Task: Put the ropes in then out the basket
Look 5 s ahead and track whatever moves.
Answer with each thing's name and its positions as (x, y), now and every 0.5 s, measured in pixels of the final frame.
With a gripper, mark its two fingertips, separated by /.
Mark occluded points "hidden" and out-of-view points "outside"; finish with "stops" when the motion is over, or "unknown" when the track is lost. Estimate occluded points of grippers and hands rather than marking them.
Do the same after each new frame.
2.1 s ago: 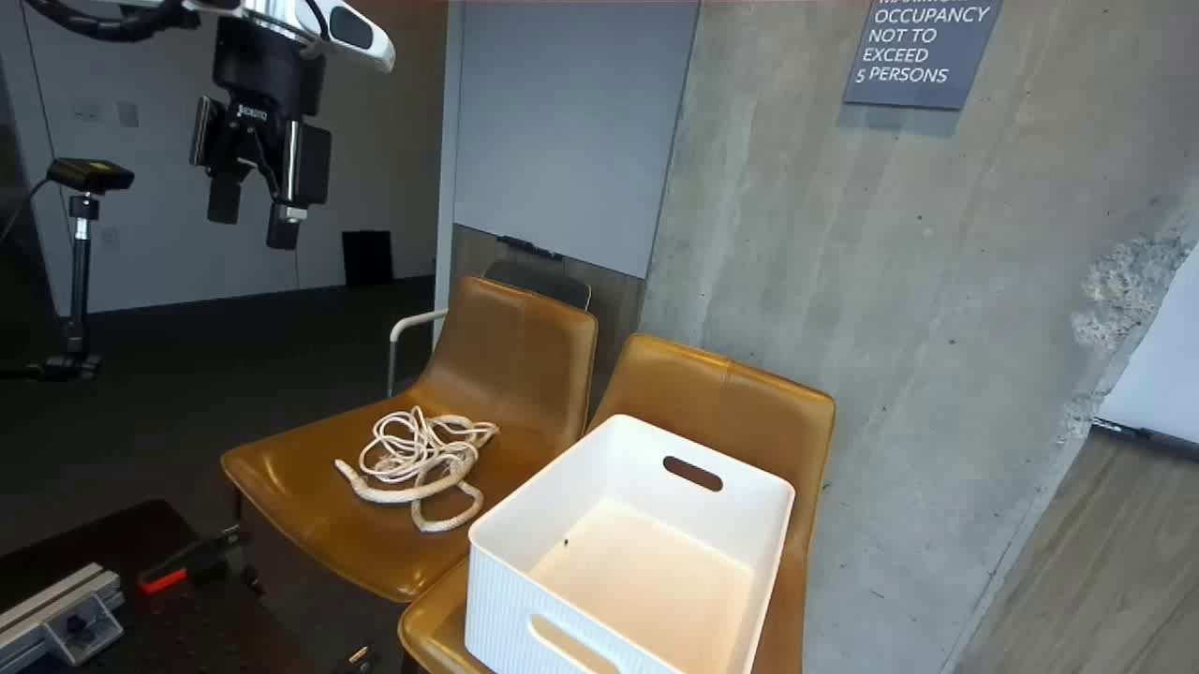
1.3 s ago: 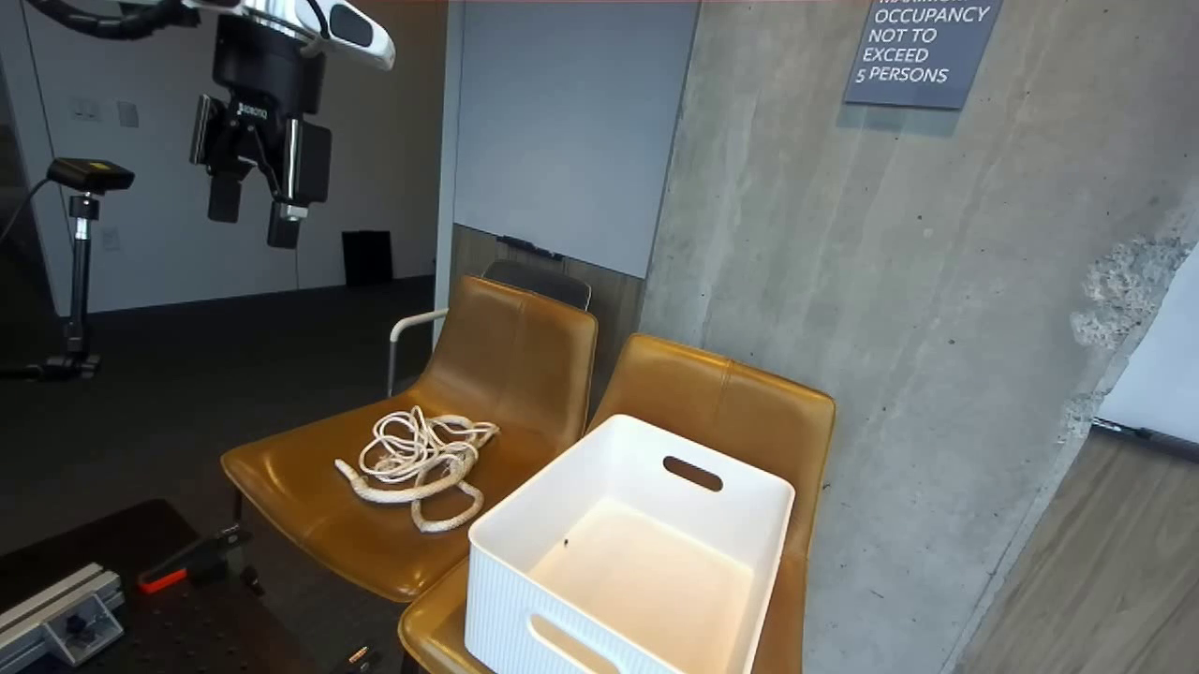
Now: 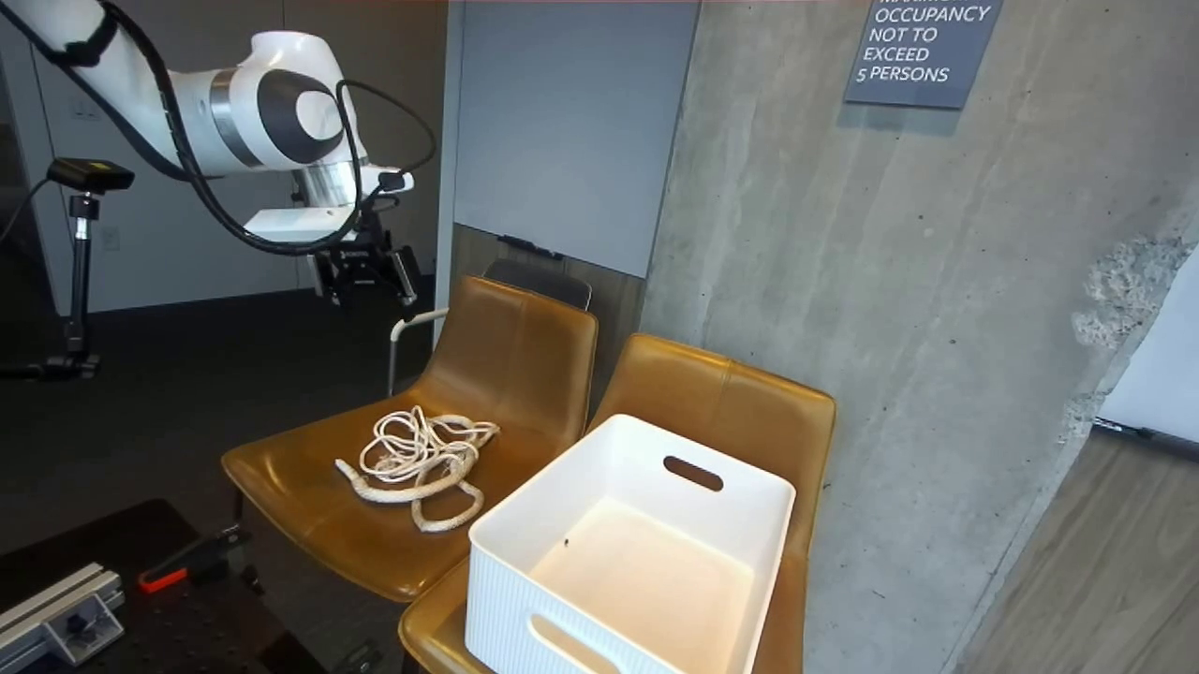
thick white rope: (427, 477) (427, 477) (427, 477) (427, 478) (431, 481) (427, 467) (464, 407) (508, 345) (630, 303) (751, 261) (768, 300)
gripper: (410, 317)/(357, 316) (474, 397)/(427, 400) (498, 452)/(455, 450) (489, 473)/(451, 466) (484, 479)/(466, 476) (472, 451)/(472, 451) (477, 377)/(477, 377) (529, 285)/(529, 285) (649, 183)/(649, 183) (814, 105)/(814, 105) (797, 152)/(797, 152)

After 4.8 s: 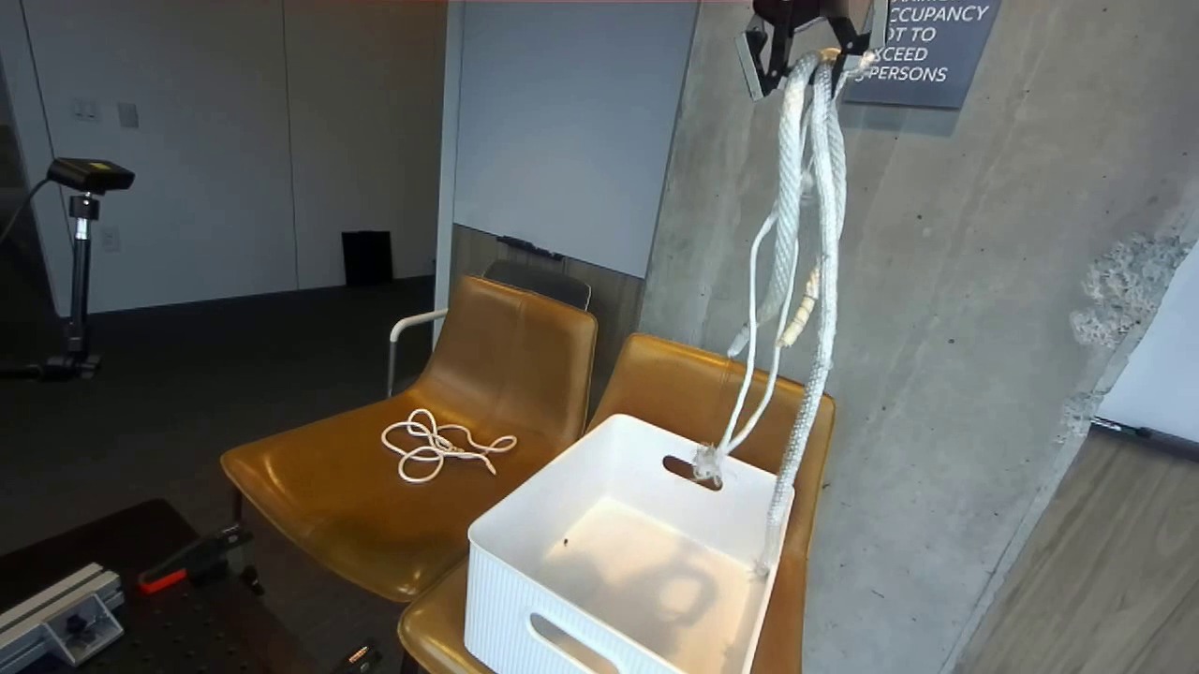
thick white rope: (791, 271) (734, 342) (686, 423) (651, 520) (629, 578) stops
gripper: (837, 109)/(837, 109) (766, 221)/(766, 221) (716, 301)/(711, 300) (703, 306)/(655, 300) (577, 278)/(516, 272) (454, 306)/(399, 303) (428, 364)/(376, 367) (444, 402)/(396, 405) (463, 432)/(418, 437) (465, 450)/(437, 454) (443, 456)/(439, 457)

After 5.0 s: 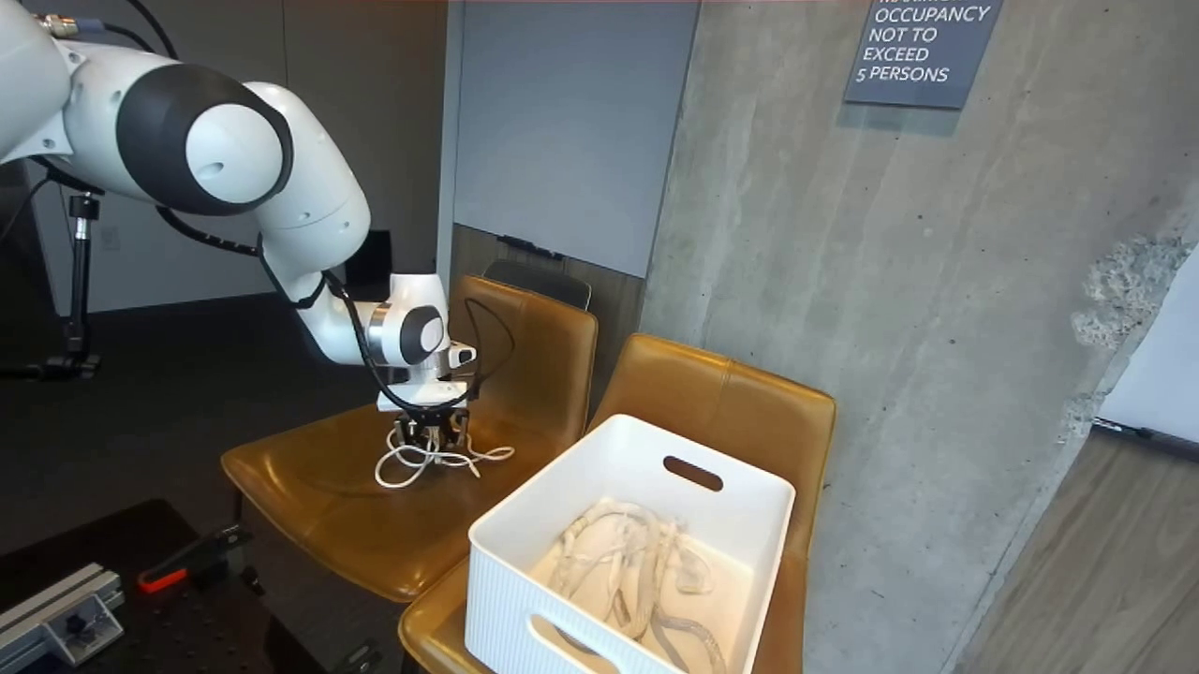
thin white rope: (433, 455) (439, 420) (503, 348) (597, 273) (684, 306) (691, 403) (643, 459) (626, 560) stops
gripper: (443, 456)/(439, 457) (446, 407)/(446, 407) (507, 310)/(507, 310) (614, 211)/(614, 211) (745, 208)/(745, 208) (722, 351)/(722, 351) (666, 405)/(662, 405) (672, 401)/(629, 398) (682, 421)/(610, 415) (676, 500)/(607, 488) (670, 567)/(604, 555)

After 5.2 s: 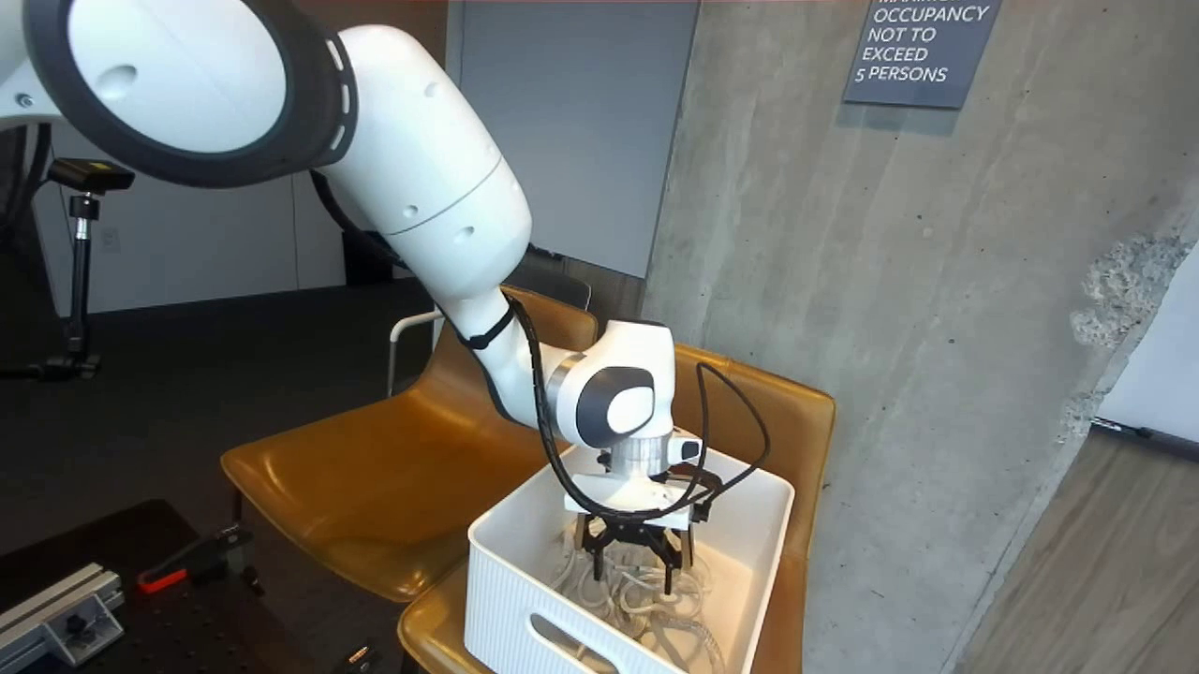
thick white rope: (629, 578) (631, 588) (626, 594) (630, 574) (626, 472) (577, 321) (467, 254) (435, 264) (436, 296) (436, 327) (437, 432)
thin white rope: (626, 562) (627, 583) (624, 590) (614, 566) (607, 478) (570, 360) (480, 319) (444, 327) (431, 347) (418, 367) (416, 421)
gripper: (667, 587)/(602, 575) (663, 620)/(600, 609) (639, 630)/(609, 624) (633, 578)/(628, 577) (646, 422)/(641, 422) (585, 264)/(581, 264) (471, 189)/(467, 189) (425, 216)/(421, 215) (437, 245)/(433, 245) (453, 265)/(437, 263) (466, 259)/(420, 255)

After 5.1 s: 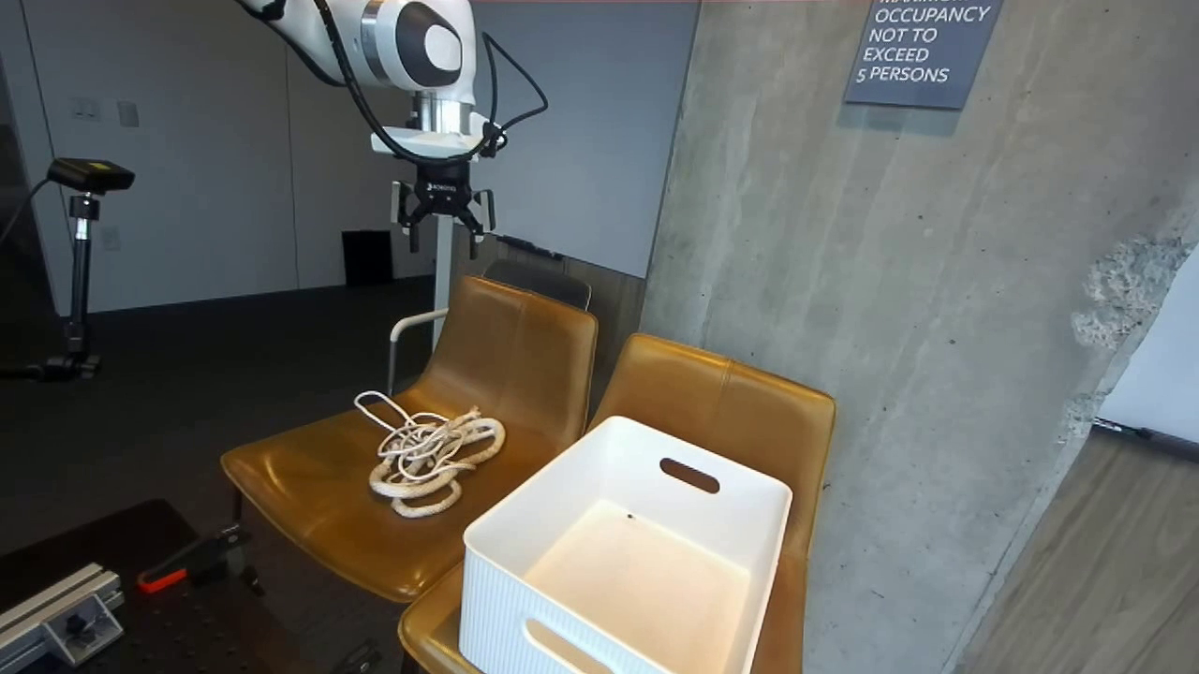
gripper: (475, 257)/(421, 252) (529, 284)/(470, 281) (595, 318)/(532, 318) (604, 342)/(549, 345) (615, 354)/(570, 361) stops

